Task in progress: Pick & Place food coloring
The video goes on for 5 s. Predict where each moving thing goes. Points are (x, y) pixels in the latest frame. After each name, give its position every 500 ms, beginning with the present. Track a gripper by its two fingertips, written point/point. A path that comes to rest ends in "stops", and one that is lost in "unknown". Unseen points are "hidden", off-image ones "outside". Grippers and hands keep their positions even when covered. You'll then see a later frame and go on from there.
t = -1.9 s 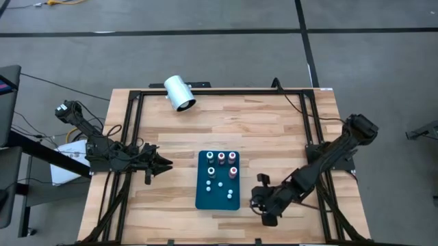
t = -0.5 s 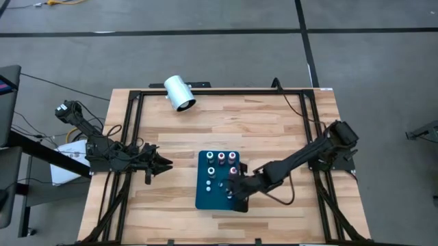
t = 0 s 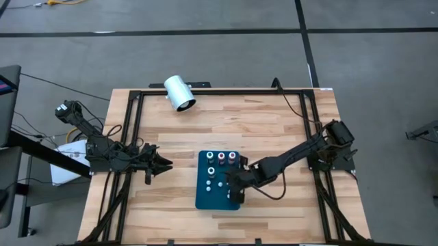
robot's right gripper: (227, 182)/(227, 179) (229, 183)/(229, 180) (231, 181)/(232, 178) (232, 177)/(232, 174) (232, 181)/(232, 178) (229, 186)/(230, 182) (229, 185)/(230, 181) (229, 186)/(230, 181) (229, 185)/(229, 181) (226, 182)/(226, 178) (237, 163)/(237, 158)

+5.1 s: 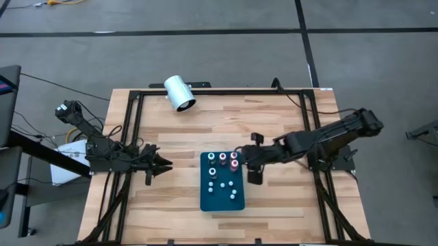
robot's left gripper: (173, 164)/(173, 168) (170, 163)/(168, 169) (168, 156)/(166, 161) (172, 151)/(170, 156) stops
robot's right gripper: (240, 163)/(241, 159) (257, 157)/(257, 153) (268, 151)/(268, 148) (268, 151)/(268, 147) (272, 143)/(272, 140) (277, 144)/(277, 140) stops

